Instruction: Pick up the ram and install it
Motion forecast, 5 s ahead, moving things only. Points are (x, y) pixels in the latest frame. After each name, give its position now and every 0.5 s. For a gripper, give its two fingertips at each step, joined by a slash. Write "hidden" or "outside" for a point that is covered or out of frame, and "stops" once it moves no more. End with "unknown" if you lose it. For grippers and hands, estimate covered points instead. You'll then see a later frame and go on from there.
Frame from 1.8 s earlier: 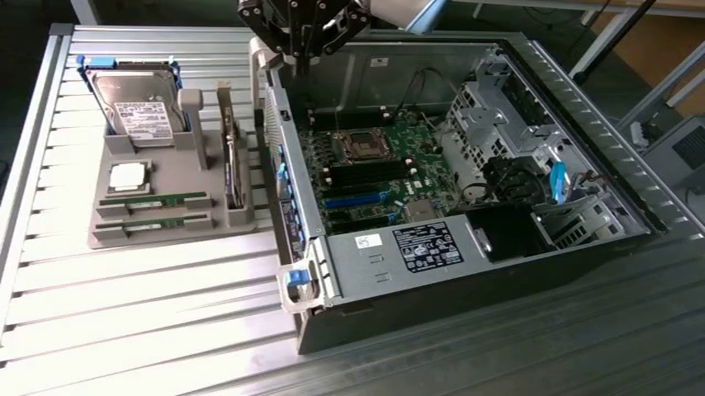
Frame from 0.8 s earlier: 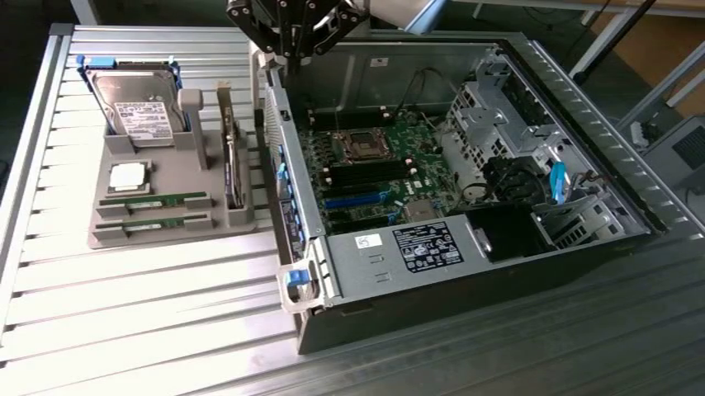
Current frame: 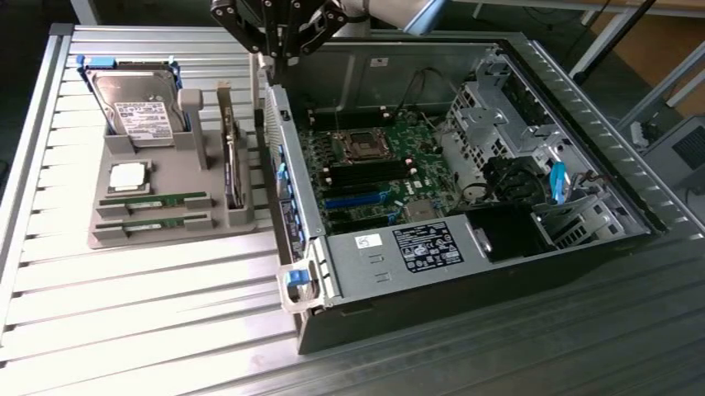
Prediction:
black robot gripper: (277, 84)/(282, 84) (268, 84)/(273, 84) (258, 85)/(264, 85) (249, 85)/(254, 85) (238, 85)/(244, 85) (228, 86)/(233, 86) (217, 86)/(224, 86) (206, 87)/(213, 87) (194, 87)/(201, 87) (182, 88)/(188, 88) (171, 88)/(177, 88)

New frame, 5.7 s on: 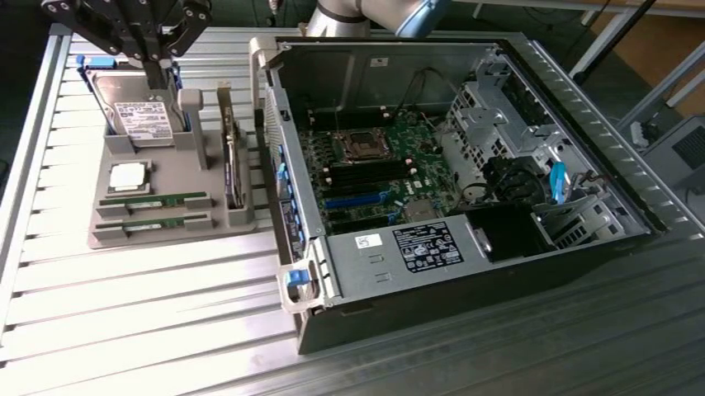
black robot gripper: (155, 89)/(162, 89) (153, 89)/(159, 89) (151, 89)/(157, 89) (151, 91)/(157, 91) (151, 93)/(157, 93) (151, 96)/(157, 96) (151, 100)/(157, 100) stops

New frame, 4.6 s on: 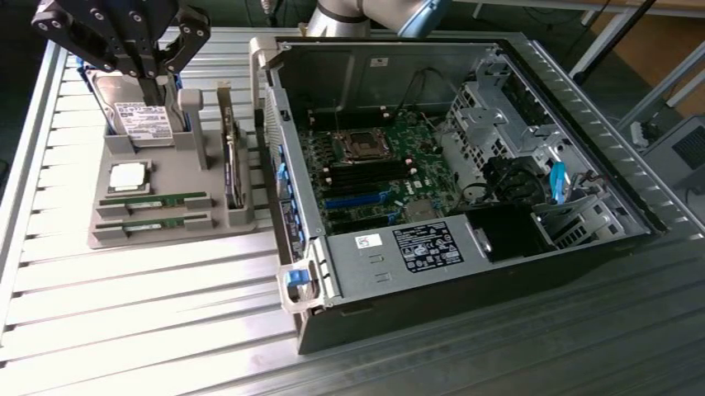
black robot gripper: (151, 106)/(157, 106) (151, 106)/(157, 106) (151, 110)/(157, 109) (151, 112)/(158, 111) (152, 113)/(159, 112) (152, 114)/(159, 113) (152, 115)/(159, 114) (153, 116)/(160, 115) stops

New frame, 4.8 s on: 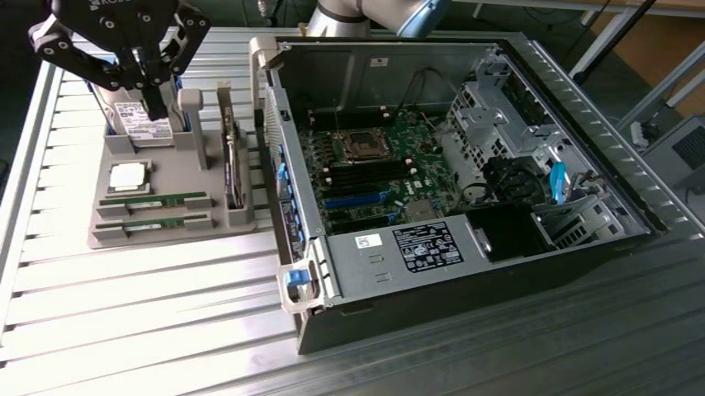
black robot gripper: (155, 119)/(162, 118) (157, 120)/(163, 118) (158, 121)/(164, 119) (160, 122)/(165, 120) (161, 123)/(166, 121) (162, 124)/(168, 122) (164, 125)/(169, 123) (166, 125)/(171, 123) stops

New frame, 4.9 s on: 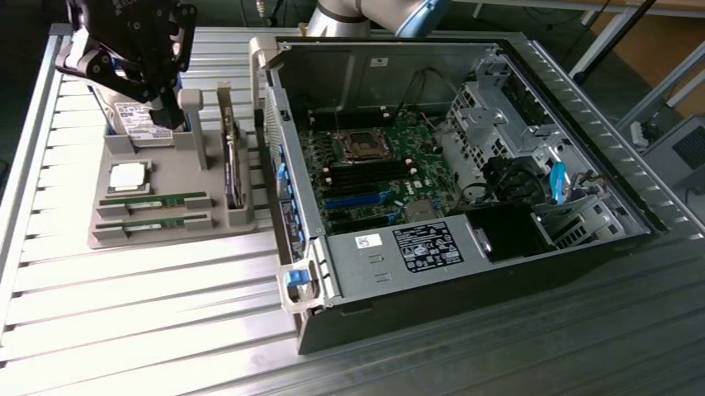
black robot gripper: (171, 126)/(174, 123) (172, 127)/(175, 124) (173, 128)/(175, 124) (174, 128)/(176, 124) (175, 128)/(176, 124) (176, 128)/(177, 124) (177, 127)/(178, 124) (179, 126)/(180, 123) (181, 125)/(182, 121) (183, 121)/(184, 118) (183, 117)/(183, 114)

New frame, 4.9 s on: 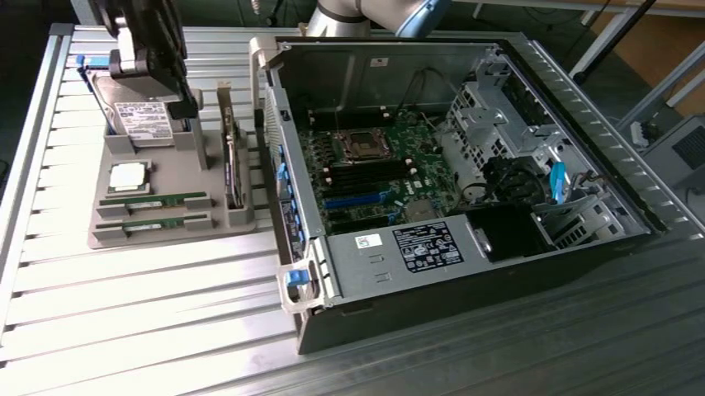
black robot gripper: (185, 118)/(185, 114) (173, 115)/(174, 112) (161, 113)/(162, 110) (152, 112)/(153, 108) (152, 115)/(153, 112) (152, 118)/(153, 115) (152, 122)/(153, 118) (152, 125)/(153, 121) stops

